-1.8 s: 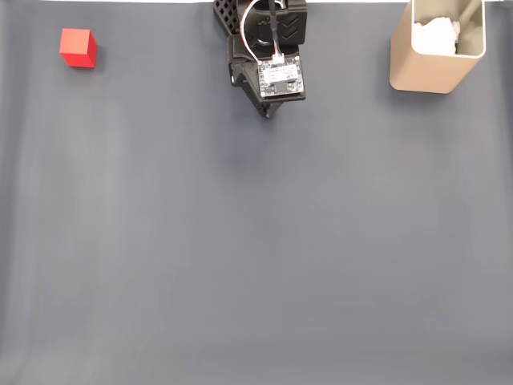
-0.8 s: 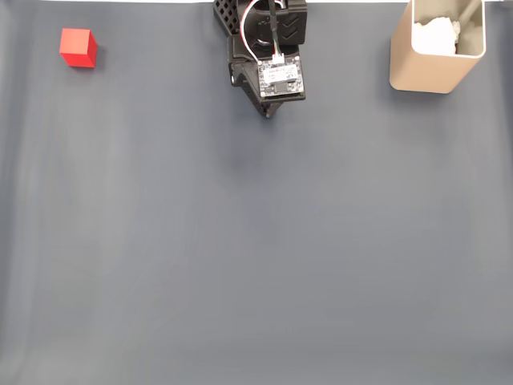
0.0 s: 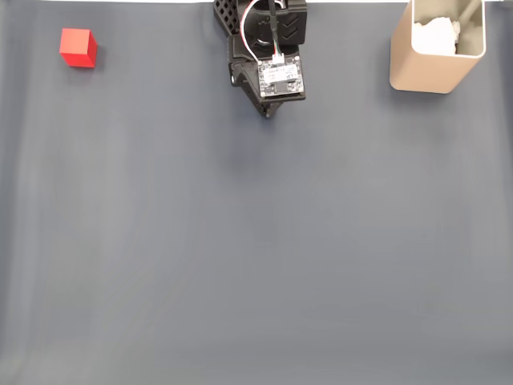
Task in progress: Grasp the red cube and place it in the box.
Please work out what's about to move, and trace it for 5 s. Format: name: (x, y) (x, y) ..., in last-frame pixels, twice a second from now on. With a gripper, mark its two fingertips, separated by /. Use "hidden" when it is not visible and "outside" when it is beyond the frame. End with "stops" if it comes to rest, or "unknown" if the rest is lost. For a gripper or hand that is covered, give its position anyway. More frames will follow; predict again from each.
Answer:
black robot gripper: (265, 115)/(269, 117) (265, 115)/(269, 116) (259, 132)/(263, 134) (256, 136)/(262, 138) (233, 138)/(239, 140) (179, 131)/(184, 135) (127, 105)/(130, 110) (102, 70)/(104, 75) (96, 39)/(95, 46) (98, 24)/(95, 43) (99, 20)/(94, 53)

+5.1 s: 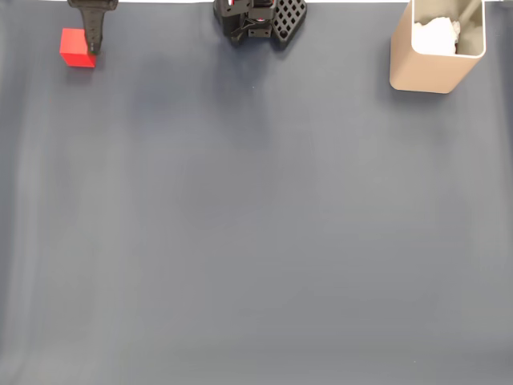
black robot gripper: (99, 19)/(94, 55) (95, 20)/(85, 67) (87, 19)/(71, 67) (78, 18)/(57, 67) (79, 20)/(58, 69) (83, 23)/(63, 72) (87, 26)/(69, 76) (93, 27)/(77, 76) (97, 29)/(82, 79) (99, 33)/(86, 83) (102, 34)/(89, 85)

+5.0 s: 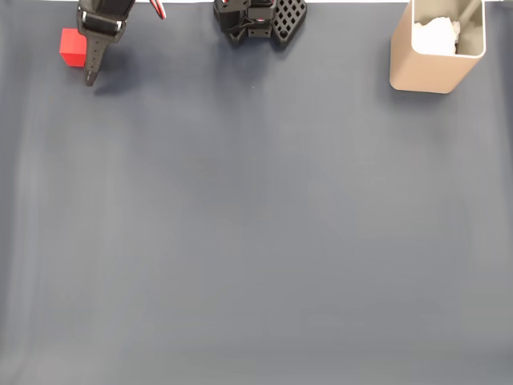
red cube: (78, 48) (78, 50) (78, 51) (78, 51) (76, 53) (74, 55) (71, 75) (66, 118) (104, 163) (179, 173) (260, 162)
black robot gripper: (102, 34)/(89, 85) (99, 39)/(89, 90) (95, 43)/(88, 96) (92, 44)/(86, 97) (90, 45)/(84, 91) (88, 45)/(83, 81) (83, 64)/(85, 96) (74, 106)/(86, 138) (104, 150)/(130, 180) (170, 161)/(206, 183) (243, 154)/(284, 164)

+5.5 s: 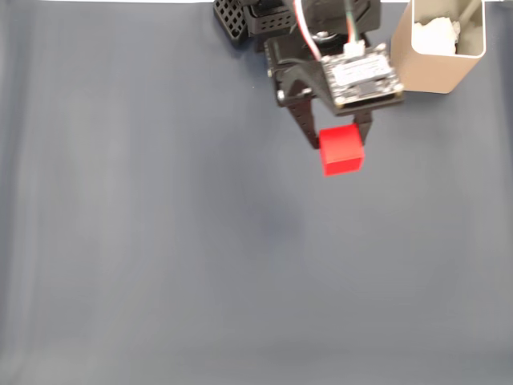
red cube: (341, 150) (389, 111) (424, 69) (448, 34) (461, 15) (469, 4) (474, 1) (482, 0) (429, 41) stops
black robot gripper: (317, 148)/(362, 144) (363, 115)/(404, 95) (398, 78)/(429, 48) (424, 48)/(448, 13) (439, 30)/(458, 1) (450, 19)/(466, 0) (456, 16)/(471, 0) (463, 14)/(478, 0) (474, 14)/(489, 0) (471, 16)/(486, 0) (470, 16)/(481, 0)

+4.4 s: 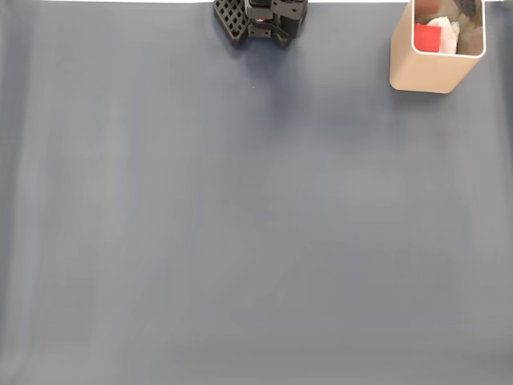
black robot gripper: (471, 16)/(487, 0) (470, 16)/(482, 0) (467, 25)/(474, 13) (442, 61)/(448, 56) (382, 109)/(388, 107) (304, 143)/(311, 144) (265, 156)/(272, 157) (253, 155)/(260, 157) (254, 152)/(259, 153) (257, 115)/(261, 117) (259, 116)/(262, 118)

